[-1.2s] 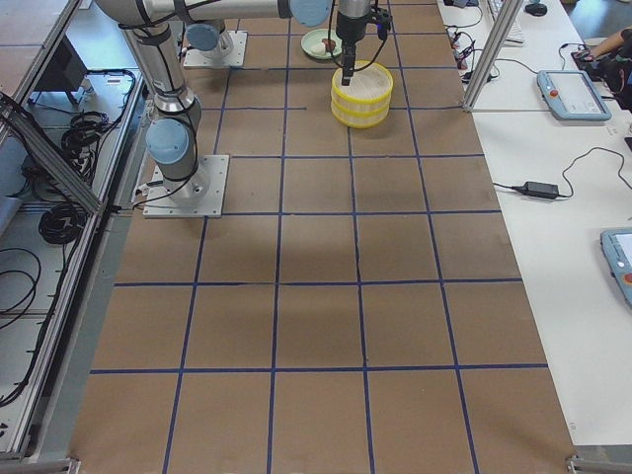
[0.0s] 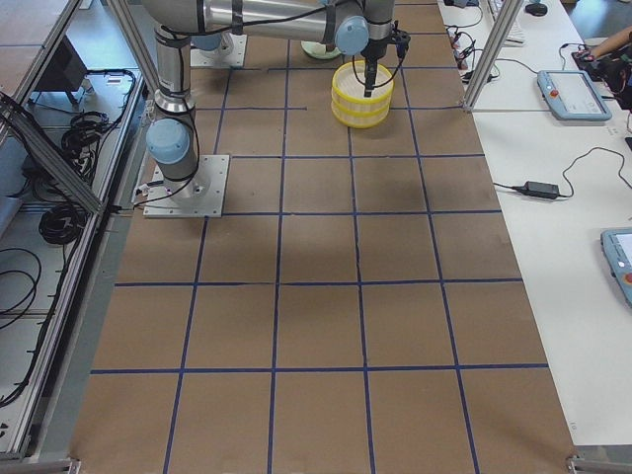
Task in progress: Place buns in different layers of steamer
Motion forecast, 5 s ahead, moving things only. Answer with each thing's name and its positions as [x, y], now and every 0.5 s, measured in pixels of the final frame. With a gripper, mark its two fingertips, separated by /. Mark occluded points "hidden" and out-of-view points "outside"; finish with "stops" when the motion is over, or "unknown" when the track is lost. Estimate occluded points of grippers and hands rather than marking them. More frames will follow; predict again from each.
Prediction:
yellow steamer layer: [361, 89] [361, 89] [361, 89] [361, 89] [363, 89] [364, 89] [365, 98] [367, 116] [369, 118] [372, 106] [376, 91]
left gripper: outside outside outside [332, 45]/[332, 39] [334, 44]/[334, 39] [336, 43]/[336, 39] [344, 48]/[344, 44] [358, 60]/[358, 56] [362, 66]/[362, 60] [352, 59]/[352, 53] [339, 47]/[339, 41]
right gripper: [367, 98]/[368, 91] [367, 102]/[368, 96] [367, 107]/[368, 101] [366, 111]/[367, 105] [366, 110]/[367, 105] [365, 109]/[366, 105] [366, 118]/[367, 114] [371, 137]/[372, 133] [371, 139]/[372, 135] [371, 126]/[372, 122] [370, 110]/[371, 106]

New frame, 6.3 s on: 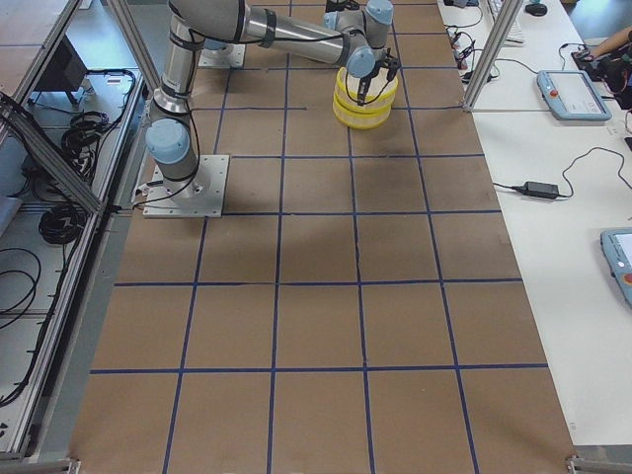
brown bun: hidden hidden hidden hidden hidden [371, 56] [371, 62] [371, 70] stops
left gripper: [333, 45]/[333, 40] [340, 45]/[340, 41] [348, 45]/[348, 41] [356, 47]/[356, 43] [369, 55]/[369, 50] [371, 58]/[371, 52] outside outside outside outside outside
right gripper: [359, 106]/[360, 102] [358, 107]/[359, 103] [356, 109]/[358, 104] [356, 109]/[358, 103] [362, 103]/[363, 96] [358, 82]/[359, 76] [355, 78]/[356, 72] [353, 80]/[354, 74] [351, 80]/[352, 74] stops

